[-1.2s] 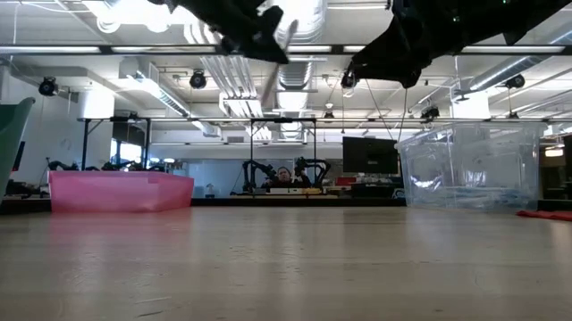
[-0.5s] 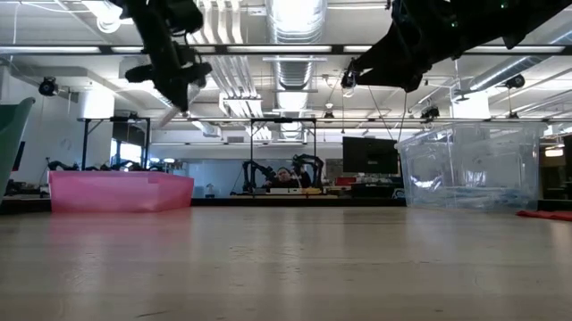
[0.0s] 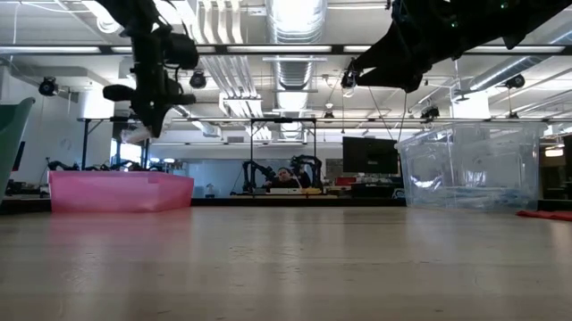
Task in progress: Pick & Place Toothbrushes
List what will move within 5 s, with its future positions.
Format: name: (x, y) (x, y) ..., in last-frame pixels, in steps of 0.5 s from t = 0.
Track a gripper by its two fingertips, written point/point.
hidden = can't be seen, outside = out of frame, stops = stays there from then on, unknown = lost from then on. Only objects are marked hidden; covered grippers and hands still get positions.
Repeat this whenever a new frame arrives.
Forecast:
pale pink toothbrush: (143, 133) (132, 156) (119, 165) (117, 168) hidden hidden hidden hidden hidden hidden hidden
robot's left gripper: (152, 132)/(154, 132) (140, 157)/(142, 158) (124, 167)/(127, 168) (122, 167)/(128, 168) (121, 165)/(129, 166) (201, 106)/(203, 106) outside (165, 13)/(165, 12) (146, 53)/(146, 53) (133, 67)/(133, 67) (133, 92)/(133, 92)
robot's right gripper: (352, 67)/(355, 83) (356, 75)/(359, 92) (358, 80)/(362, 97) (359, 82)/(362, 96) (359, 82)/(361, 95) (349, 58)/(352, 72) (333, 16)/(332, 24) (367, 40)/(366, 41) (407, 57)/(407, 57) (436, 57)/(436, 57) (438, 85)/(438, 85)

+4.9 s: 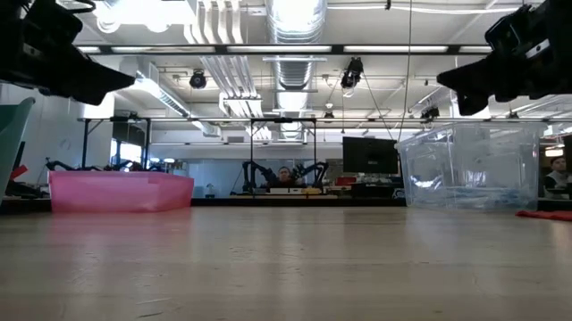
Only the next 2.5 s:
robot's left gripper: (133, 91)/(133, 91) (125, 111)/(124, 111) stops
robot's right gripper: (438, 79)/(438, 79) (440, 96)/(440, 96) stops

